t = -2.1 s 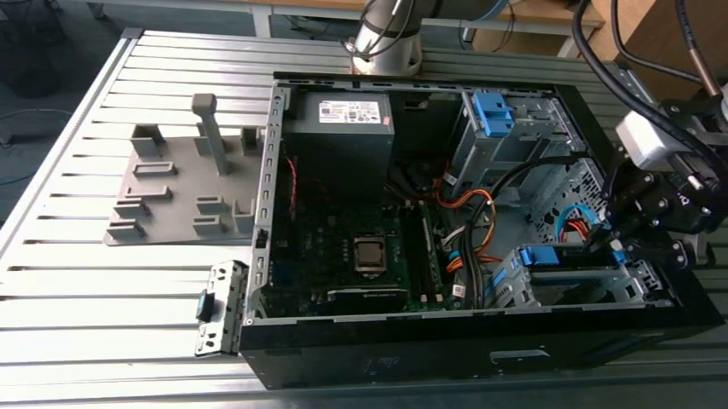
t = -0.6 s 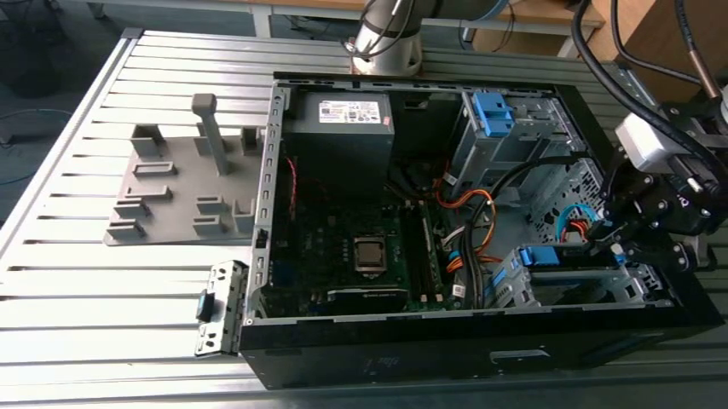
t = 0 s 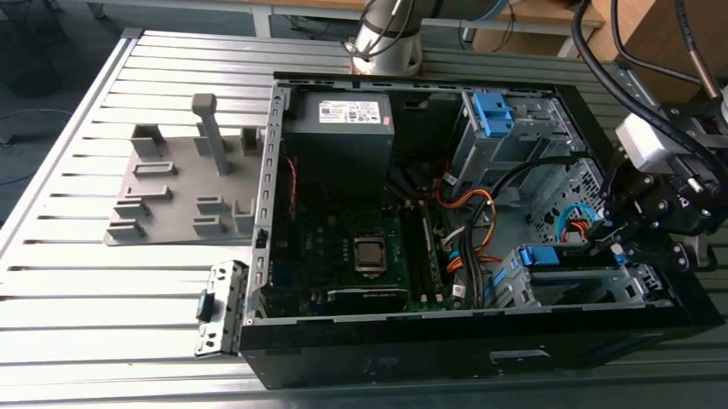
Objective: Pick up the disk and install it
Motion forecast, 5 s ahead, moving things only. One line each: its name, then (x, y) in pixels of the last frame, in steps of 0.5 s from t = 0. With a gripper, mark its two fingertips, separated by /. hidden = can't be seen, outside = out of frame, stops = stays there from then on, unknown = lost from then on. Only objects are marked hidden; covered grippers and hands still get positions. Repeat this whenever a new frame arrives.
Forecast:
gripper: (598, 238)/(605, 252) (600, 242)/(603, 248) (600, 242)/(603, 249) (599, 244)/(602, 250) (597, 245)/(600, 252) (596, 245)/(599, 252) (598, 243)/(603, 255) (606, 240)/(612, 251) (618, 230)/(624, 242) (629, 219)/(635, 232) (630, 220)/(635, 229)

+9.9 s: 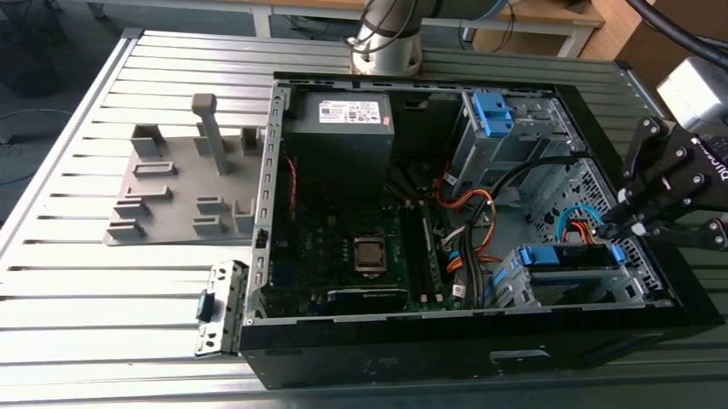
gripper: (615, 220)/(623, 236) (618, 225)/(620, 231) (618, 225)/(620, 231) (614, 229)/(617, 234) (606, 230)/(608, 236) (603, 233)/(605, 238) (601, 235)/(603, 241) (598, 237)/(600, 242) stops

